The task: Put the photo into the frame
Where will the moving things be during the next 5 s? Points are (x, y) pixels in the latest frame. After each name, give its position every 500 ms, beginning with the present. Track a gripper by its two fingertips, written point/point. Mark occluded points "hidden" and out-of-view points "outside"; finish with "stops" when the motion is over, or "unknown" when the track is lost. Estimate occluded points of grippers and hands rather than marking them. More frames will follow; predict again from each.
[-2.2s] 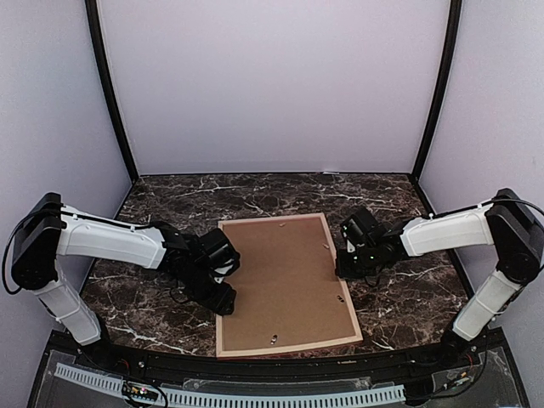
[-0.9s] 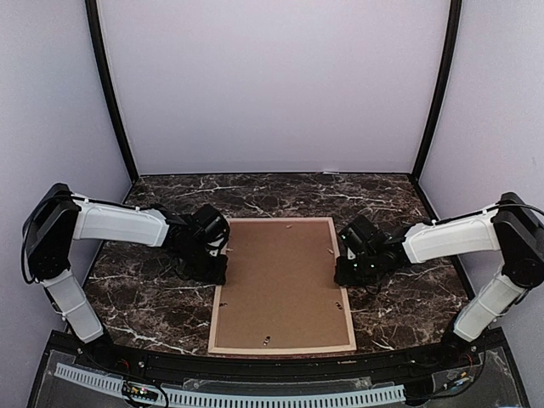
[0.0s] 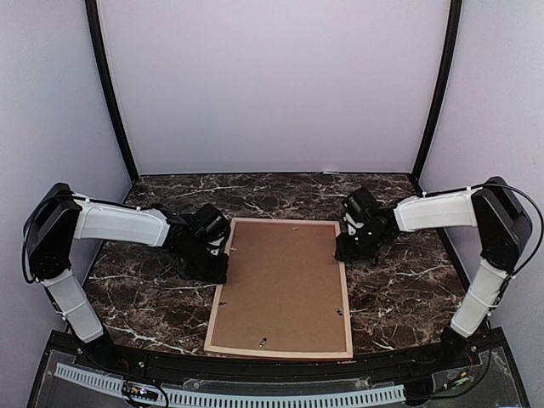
robot's right gripper: (337, 257)/(353, 256) (333, 257)/(346, 255) (336, 256)/(343, 255) (335, 253)/(342, 253) (334, 252)/(340, 252) (335, 250)/(340, 250) (328, 247)/(338, 247) (330, 247)/(340, 246) (334, 245)/(340, 245) (331, 247)/(340, 246) (336, 248)/(346, 247)

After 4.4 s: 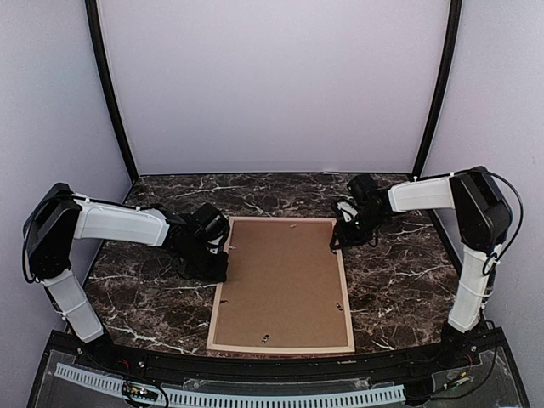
robot's right gripper: (331, 247)/(340, 246) (336, 248)/(346, 247) (340, 252)/(352, 251) (341, 254)/(353, 253) (339, 258)/(352, 256) (333, 262)/(345, 261) (331, 258)/(344, 257) (325, 248)/(342, 249) (326, 250)/(344, 249) (330, 249)/(343, 248) (335, 246)/(343, 247)

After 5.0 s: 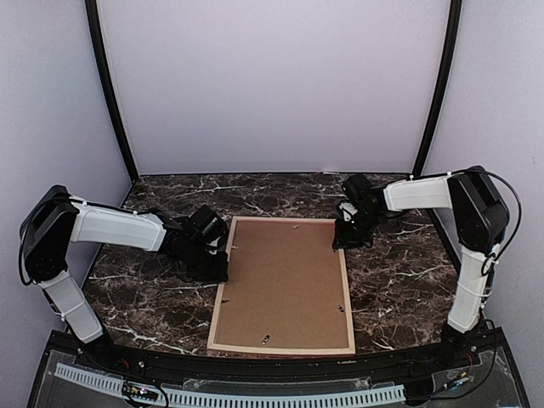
wooden picture frame with brown backing: (284, 287) (284, 287) (284, 287) (284, 287) (290, 290) stops
robot's left gripper: (222, 280)/(227, 280) (222, 280)/(227, 280) (222, 280)/(227, 280) (222, 280)/(227, 280) (227, 284)/(233, 284) stops
robot's right gripper: (335, 246)/(343, 247) (336, 246)/(342, 247) (336, 247)/(342, 247) (334, 245)/(341, 245) (328, 238)/(341, 237) (339, 239)/(357, 239) (341, 249)/(359, 250) (343, 249)/(353, 250) (343, 250)/(350, 250) (338, 246)/(345, 246) (333, 241)/(349, 241)

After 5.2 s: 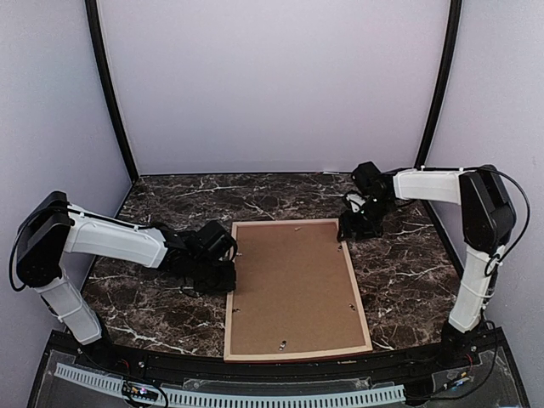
robot's right gripper: (338, 240)/(356, 239) (344, 251)/(360, 250) (342, 253)/(357, 253) (341, 250)/(356, 250) (340, 245)/(356, 244) (334, 242)/(350, 242) (330, 246)/(346, 245) (331, 249)/(347, 248) (332, 252)/(348, 250) (335, 255)/(351, 252) (338, 257)/(355, 254)

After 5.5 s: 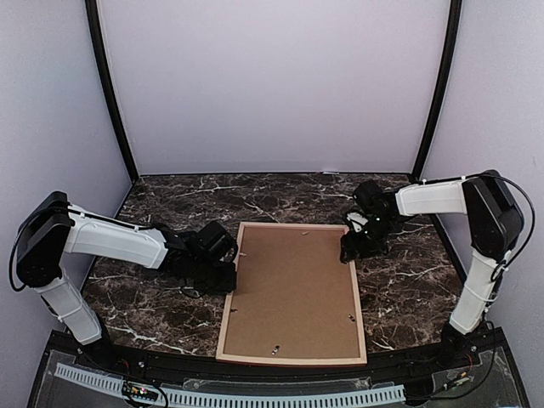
robot's right gripper: (342, 260)/(361, 257) (345, 261)/(360, 259) (345, 260)/(355, 260) (344, 256)/(353, 256) (341, 244)/(357, 243) (345, 251)/(362, 250) (345, 258)/(360, 257) (346, 257)/(360, 256) (345, 256)/(357, 256) (346, 254)/(353, 254) (343, 244)/(356, 244)

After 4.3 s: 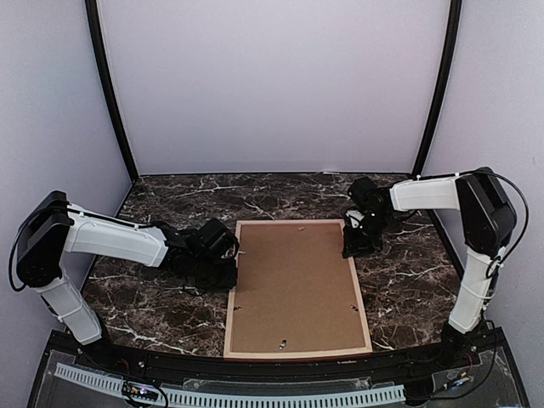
robot's right gripper: (345, 256)/(354, 256) (345, 248)/(357, 248) (343, 246)/(357, 245) (345, 248)/(357, 246) (342, 249)/(355, 247) (346, 247)/(353, 246) (344, 246)/(354, 245) (342, 245)/(354, 244) stops

